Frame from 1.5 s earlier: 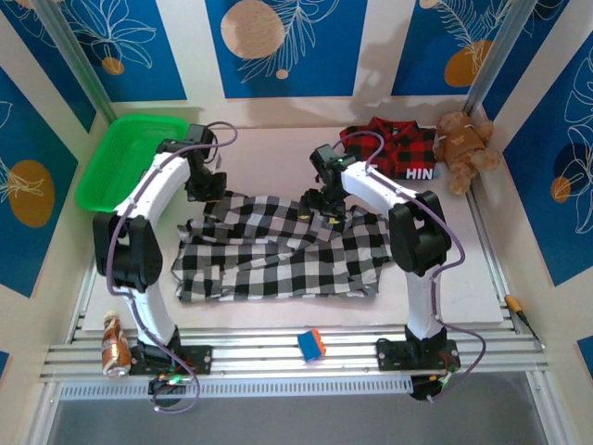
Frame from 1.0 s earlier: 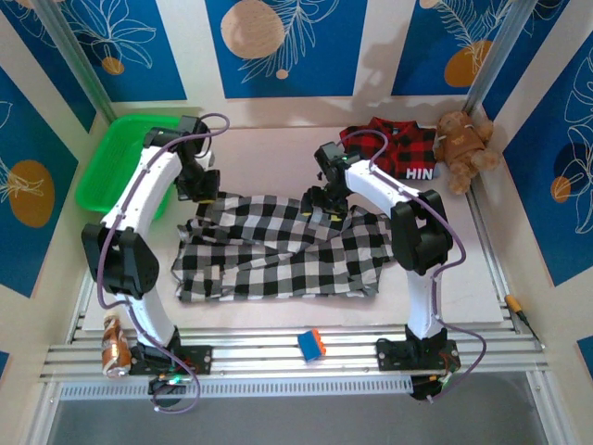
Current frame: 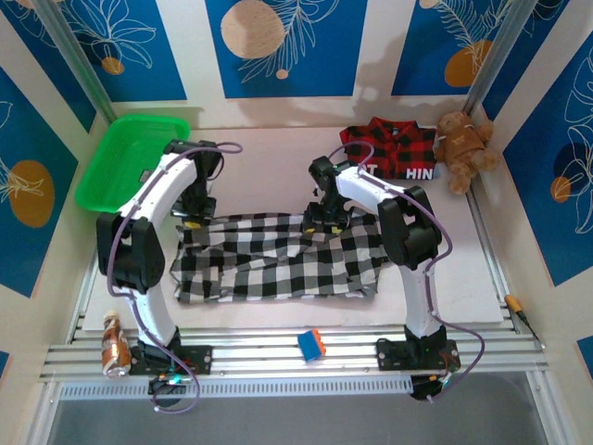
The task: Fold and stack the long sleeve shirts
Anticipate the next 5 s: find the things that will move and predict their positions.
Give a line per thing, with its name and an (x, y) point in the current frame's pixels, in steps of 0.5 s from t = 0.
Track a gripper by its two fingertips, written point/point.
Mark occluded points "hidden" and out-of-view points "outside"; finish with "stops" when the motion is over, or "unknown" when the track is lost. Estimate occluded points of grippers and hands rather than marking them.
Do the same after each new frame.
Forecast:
black and white checkered shirt: (280, 257) (280, 257) (280, 257) (280, 257) (280, 257) (280, 257) (272, 250) (254, 232) (255, 222) (260, 218) (264, 217)
robot's left gripper: (193, 226)/(194, 226) (188, 231)/(196, 233) (211, 216)/(233, 219) (214, 233)/(234, 234) (208, 233)/(228, 235) (211, 221)/(234, 222) (200, 247)/(221, 243) (193, 261)/(213, 253) (218, 269)/(238, 254) (193, 245)/(216, 233) (205, 263)/(224, 253)
robot's right gripper: (312, 231)/(331, 231) (312, 232)/(332, 232) (290, 242)/(310, 238) (294, 257)/(302, 254) (304, 268)/(312, 264) (320, 248)/(336, 248) (315, 247)/(327, 248) (280, 191)/(291, 197) (274, 148)/(282, 161) (249, 188)/(266, 196) (264, 256)/(281, 260)

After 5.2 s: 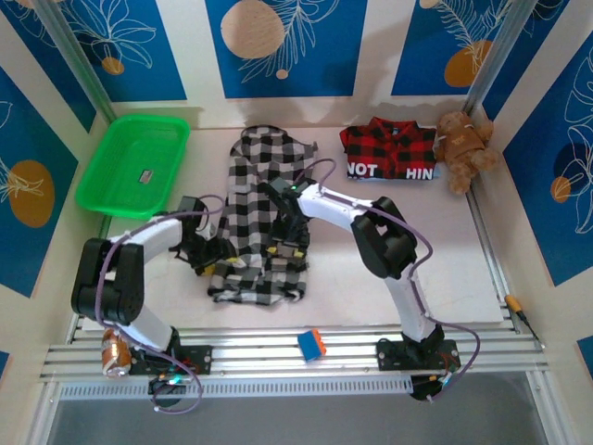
black and white checkered shirt: (265, 217) (265, 218) (265, 219) (265, 220) (265, 217) (265, 208) (265, 197) (265, 189) (265, 187) stops
robot's left gripper: (216, 271)/(234, 261) (211, 284)/(233, 271) (213, 308)/(233, 297) (222, 306)/(234, 298) (234, 284)/(234, 284) (232, 255)/(233, 254) (228, 239)/(228, 238) (225, 212)/(225, 212) (227, 197)/(227, 197) (227, 186)/(239, 174) (208, 167)/(225, 150)
robot's right gripper: (276, 251)/(294, 254) (296, 253)/(320, 257) (299, 282)/(320, 286) (299, 290)/(311, 292) (301, 283)/(301, 283) (300, 242)/(300, 242) (295, 213)/(295, 213) (302, 197)/(302, 197) (305, 184)/(305, 184) (301, 170)/(312, 180) (304, 160)/(312, 164)

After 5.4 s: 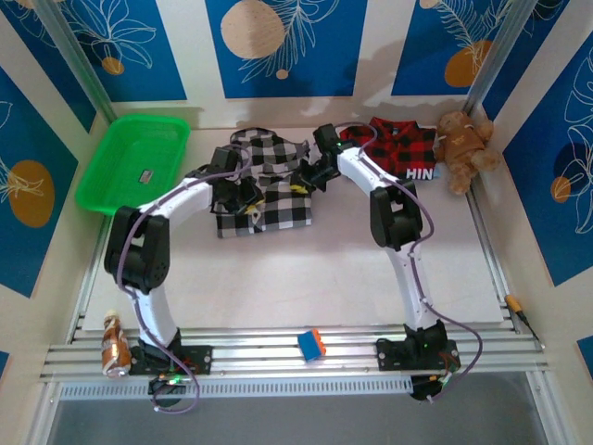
black and white checkered shirt: (265, 184) (263, 181) (263, 181) (270, 190) (274, 204) (274, 211) (273, 212) (273, 212) (273, 212) (273, 212) (266, 213)
robot's left gripper: (254, 206)/(261, 201) (253, 207)/(264, 200) (245, 193)/(263, 177) (240, 214)/(258, 200) (230, 205)/(249, 197) (219, 183)/(240, 171) (196, 209)/(216, 194) (195, 238)/(211, 222) (205, 227)/(220, 213) (213, 221)/(229, 209) (221, 214)/(225, 211)
robot's right gripper: (291, 187)/(294, 189) (290, 170)/(301, 178) (282, 188)/(292, 193) (288, 216)/(295, 219) (252, 237)/(258, 241) (231, 224)/(240, 237) (228, 174)/(242, 185) (258, 198)/(261, 198) (264, 206)/(265, 206) (266, 208)/(267, 208) (267, 213)/(268, 213)

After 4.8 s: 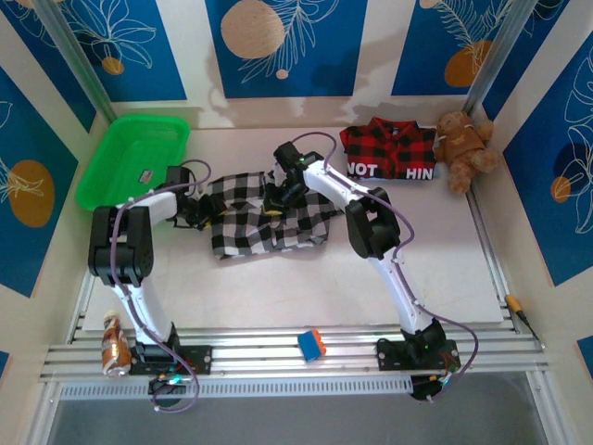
black and white checkered shirt: (273, 212) (256, 215) (238, 218) (222, 223) (219, 227) (230, 231) (241, 235) (250, 237) (253, 237) stops
robot's left gripper: (216, 221)/(227, 212) (210, 210)/(212, 209) (183, 208)/(185, 208) (175, 200)/(177, 200) (183, 197)/(184, 198) (222, 208)/(223, 209) (242, 219)/(243, 220) (255, 222)/(258, 223) (277, 222)/(290, 224) (241, 185)/(262, 175) (235, 236)/(244, 230)
robot's right gripper: (267, 213)/(268, 213) (267, 218)/(268, 218) (237, 226)/(238, 227) (231, 229)/(234, 230) (290, 198)/(294, 201) (301, 218)/(305, 221) (298, 222)/(302, 224) (294, 228)/(298, 230) (295, 227)/(300, 229) (308, 206)/(316, 210) (251, 189)/(253, 191)

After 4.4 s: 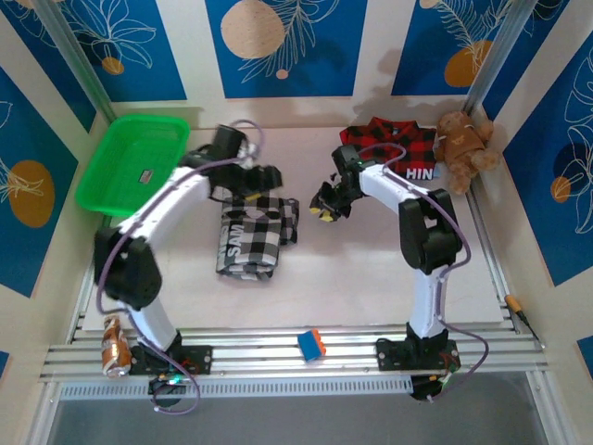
robot's left gripper: (261, 194)/(281, 187) (235, 228)/(244, 223) (241, 251)/(250, 245) (239, 203)/(252, 194) (234, 206)/(245, 200) (237, 207)/(250, 198) (232, 182)/(254, 168) (221, 199)/(243, 185) (217, 206)/(239, 192) (217, 213)/(239, 199) (212, 212)/(233, 199)
robot's right gripper: (313, 212)/(320, 217) (256, 185)/(259, 187) (258, 201)/(261, 202) (259, 197)/(263, 200) (263, 255)/(265, 257) (266, 257)/(276, 262) (284, 220)/(306, 221) (281, 224)/(301, 226) (276, 222)/(296, 225) (275, 226)/(290, 226) (273, 229)/(273, 229)

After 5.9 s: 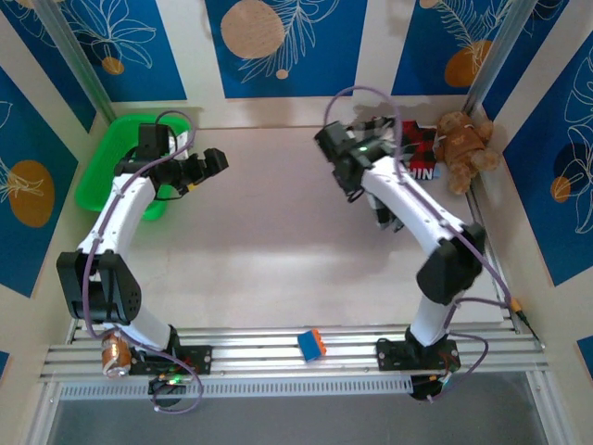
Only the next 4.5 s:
black and white checkered shirt: (382, 172) (318, 214) (304, 222) (303, 223) (299, 224) (302, 226) (303, 227) (297, 229) (288, 231) (284, 232)
robot's left gripper: (202, 180)/(226, 166) (204, 200)/(228, 184) (218, 199)/(238, 182) (265, 217)/(273, 212) (282, 195)/(287, 192) (300, 192)/(313, 184) (245, 193)/(263, 178) (263, 256)/(279, 240) (256, 228)/(269, 216) (242, 216)/(260, 204)
robot's right gripper: (364, 175)/(365, 175) (270, 240)/(281, 230) (275, 221)/(299, 218) (333, 232)/(337, 233) (295, 258)/(298, 259) (257, 227)/(266, 232) (322, 196)/(333, 198) (322, 215)/(332, 215) (302, 238)/(314, 242) (303, 215)/(325, 223)

